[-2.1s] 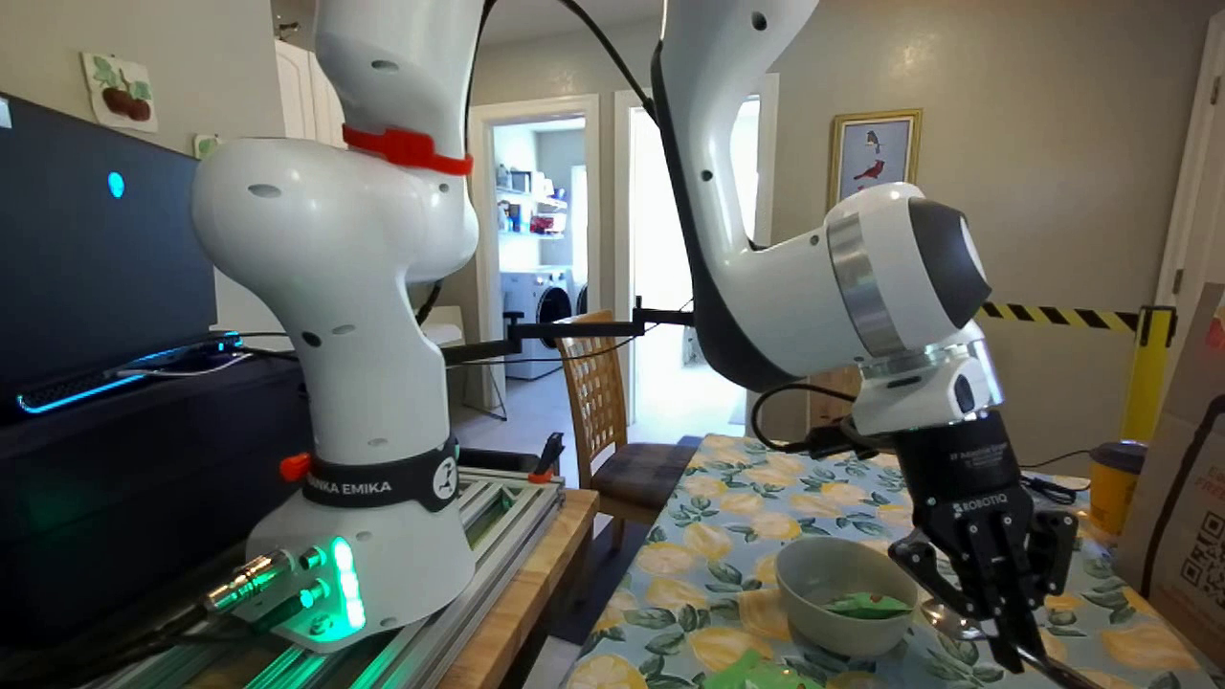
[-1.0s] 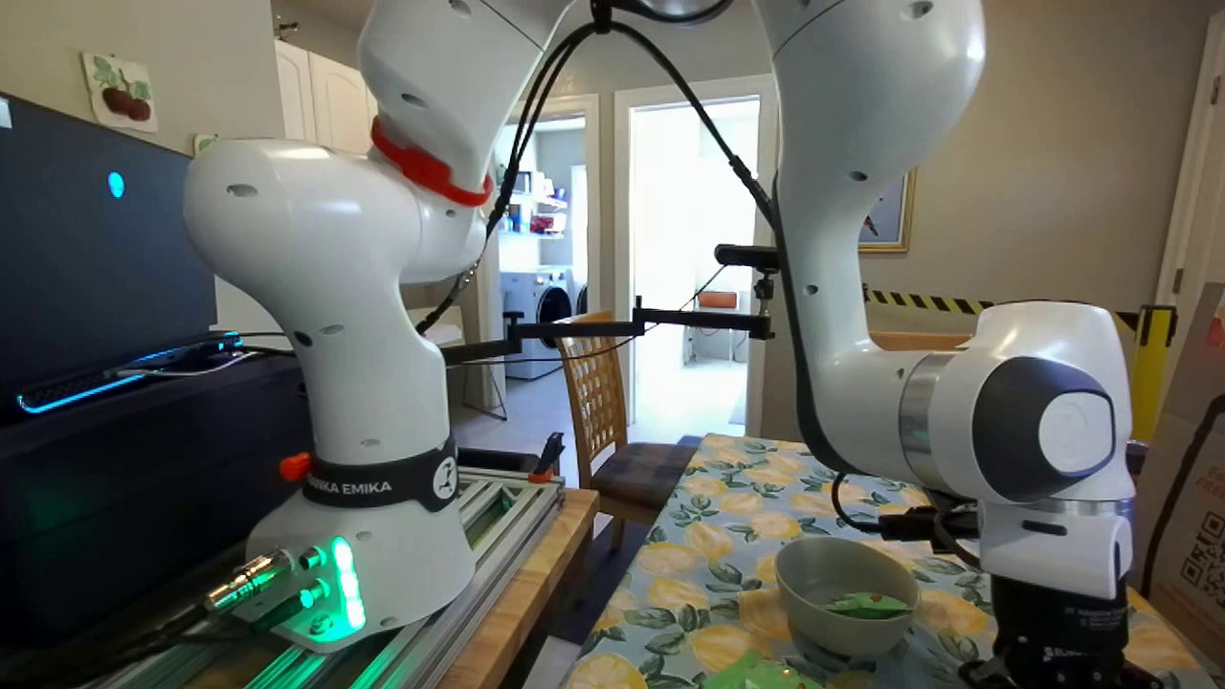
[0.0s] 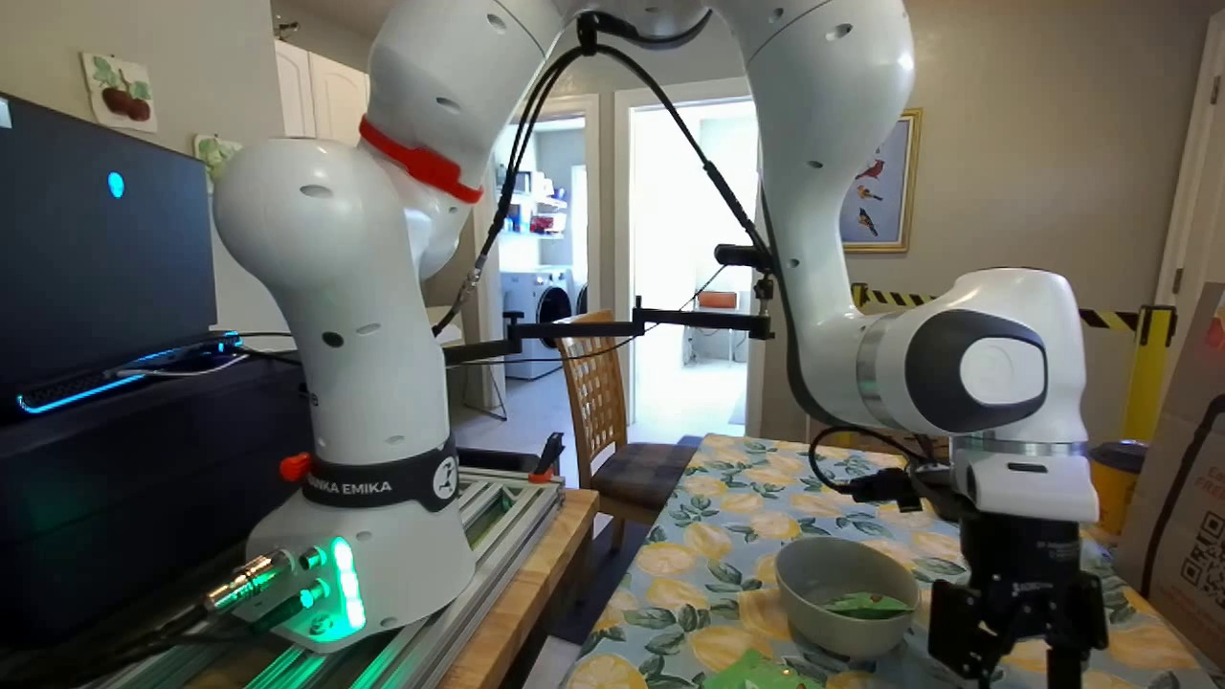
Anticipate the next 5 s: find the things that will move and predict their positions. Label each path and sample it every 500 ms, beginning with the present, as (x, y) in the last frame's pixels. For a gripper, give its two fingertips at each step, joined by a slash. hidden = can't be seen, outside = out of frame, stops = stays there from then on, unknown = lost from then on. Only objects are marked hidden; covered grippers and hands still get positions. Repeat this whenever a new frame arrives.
gripper: outside (940, 630)/(993, 602) (907, 607)/(928, 575) (921, 608)/(905, 571) (914, 595)/(877, 558) (908, 597)/(863, 557) (897, 611)/(853, 565) (893, 615)/(853, 570) (890, 622)/(873, 602) (880, 615)/(864, 597) (874, 608)/(873, 607)

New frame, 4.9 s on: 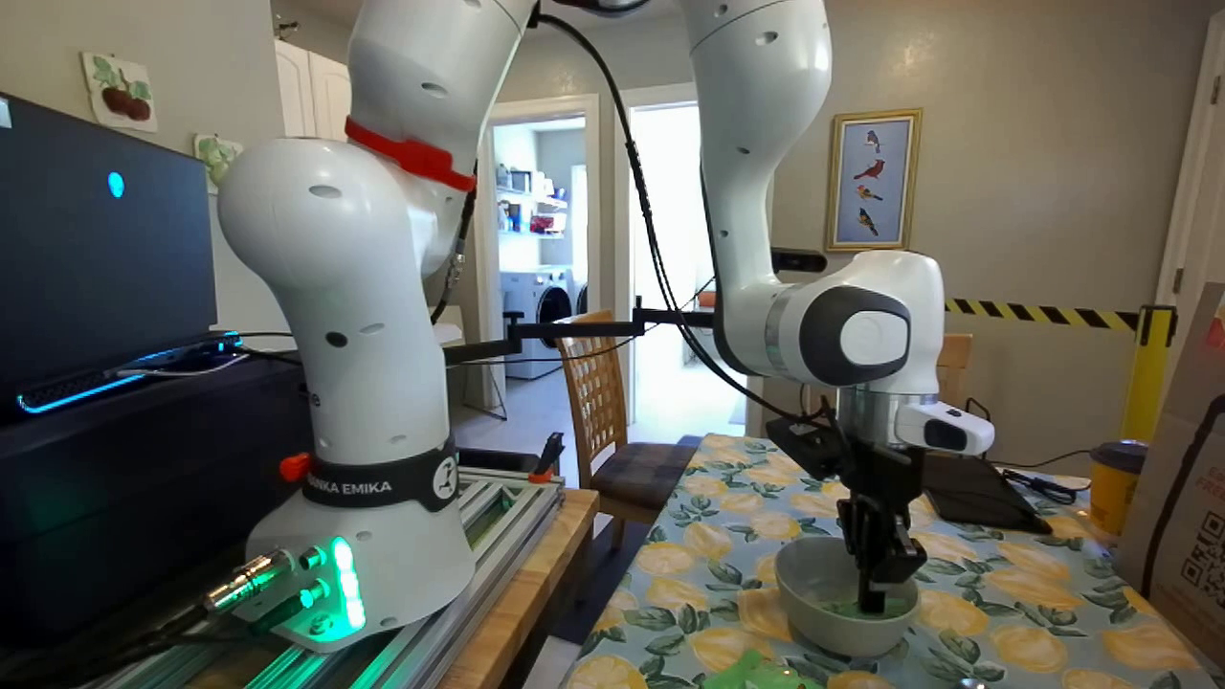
green packet: (865, 612) (884, 603) (911, 574) (935, 614) (930, 670) hidden hidden hidden hidden hidden hidden
gripper: (873, 608)/(873, 608) (904, 596)/(904, 595) (929, 562)/(929, 562) (955, 603)/(955, 602) (945, 669)/(944, 669) outside outside outside/(947, 633) (883, 622)/(872, 564) (856, 561)/(852, 511) (822, 541)/(820, 503)

